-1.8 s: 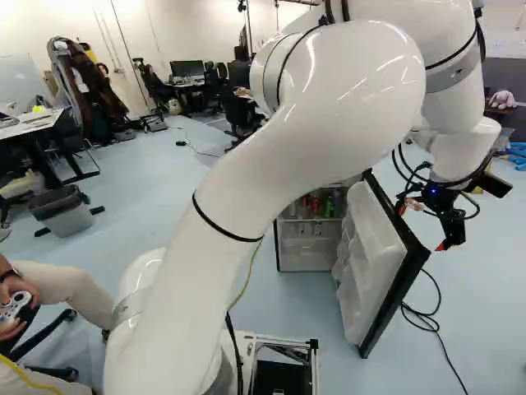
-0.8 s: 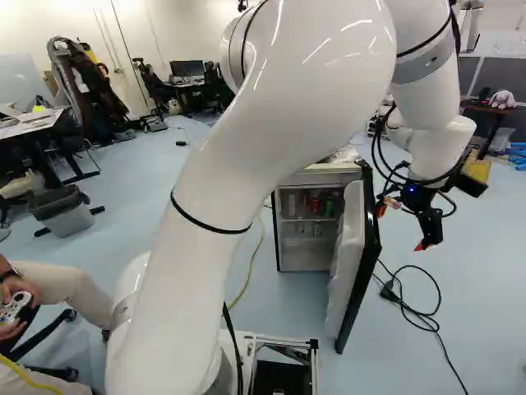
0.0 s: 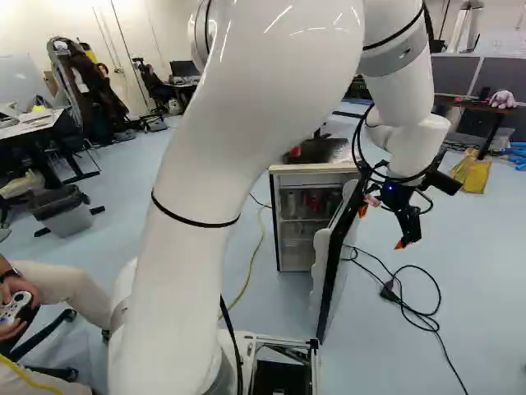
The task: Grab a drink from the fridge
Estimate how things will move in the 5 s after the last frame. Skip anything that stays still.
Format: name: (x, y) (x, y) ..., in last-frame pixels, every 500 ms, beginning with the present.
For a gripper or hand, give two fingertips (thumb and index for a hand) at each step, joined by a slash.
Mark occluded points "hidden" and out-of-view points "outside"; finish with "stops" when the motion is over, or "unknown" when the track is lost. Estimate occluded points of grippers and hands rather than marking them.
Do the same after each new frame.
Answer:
black mini fridge door: (339, 257) (333, 253) (330, 249) (326, 245) (323, 241) (321, 236) (320, 233) (319, 229) (318, 226) (318, 224) (318, 221)
black gripper with orange fingertips: (361, 218)/(394, 249) (349, 217)/(383, 248) (339, 217)/(372, 247) (326, 216)/(358, 243) (314, 213)/(345, 238) (301, 209)/(333, 231) (290, 206)/(321, 224) (284, 201)/(315, 216) (278, 196)/(310, 209) (274, 191)/(305, 204) (270, 188)/(300, 198)

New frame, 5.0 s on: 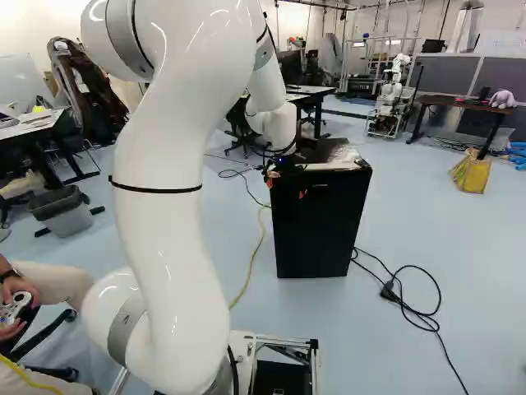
black gripper with orange fingertips: (270, 188)/(300, 198) (268, 188)/(298, 197) (268, 188)/(298, 197) (270, 188)/(301, 198) (272, 184)/(303, 193) (275, 173)/(306, 179) (277, 160)/(308, 162) (277, 151)/(309, 152) (278, 144)/(310, 145) stops
human hand on the left: (18, 321)/(25, 323) (18, 321)/(25, 323) (18, 321)/(25, 323) (11, 316)/(24, 323) (7, 313)/(24, 323) (7, 313)/(24, 323) (9, 312)/(24, 323) (9, 311)/(24, 323) (6, 312)/(24, 323) (3, 314)/(24, 323) (3, 315)/(24, 323)

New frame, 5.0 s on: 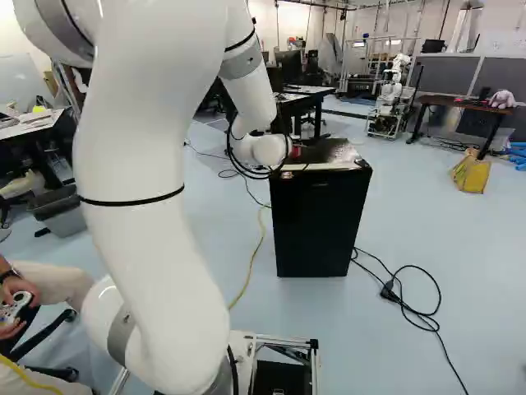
red soda can: (295, 146) (295, 146) (295, 146) (295, 146) (295, 146) (296, 145) (297, 140) (297, 135) (296, 135) (291, 136) (281, 141)
black gripper with orange fingertips: (279, 145)/(308, 146) (280, 147)/(309, 148) (281, 146)/(309, 147) (284, 147)/(307, 147) (287, 147)/(304, 148) (290, 145)/(303, 146) (290, 141)/(303, 142) (290, 136)/(303, 137) (289, 136)/(302, 137) (284, 137)/(298, 137) (274, 142)/(288, 142)
human hand on the left: (3, 315)/(24, 323) (3, 315)/(24, 323) (3, 315)/(24, 323) (3, 316)/(24, 323) (4, 318)/(24, 323) (4, 320)/(23, 323) (4, 320)/(22, 323) (5, 323)/(25, 324) (12, 323)/(24, 326) (7, 313)/(19, 321) outside
human hand on the right: (10, 302)/(34, 306) (10, 302)/(34, 306) (10, 302)/(34, 306) (7, 302)/(34, 306) (5, 302)/(34, 306) (4, 303)/(34, 306) (4, 303)/(34, 306) (4, 303)/(34, 306) (21, 303)/(36, 308) (14, 295)/(30, 299) outside

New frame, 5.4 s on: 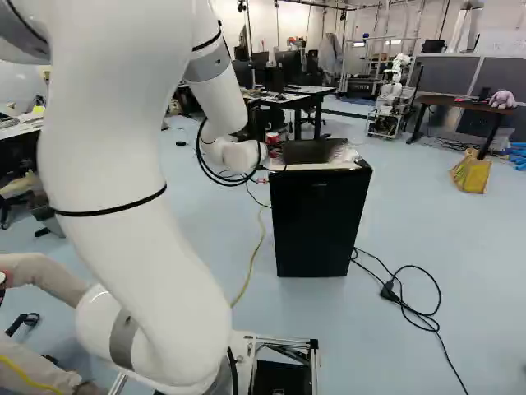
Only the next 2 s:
red soda can: (274, 145) (261, 158) (252, 168) (248, 176) (244, 184)
black gripper with orange fingertips: (266, 146)/(281, 146) (253, 159)/(270, 159) (244, 169)/(261, 170) (240, 177)/(258, 178) (235, 185)/(254, 185)

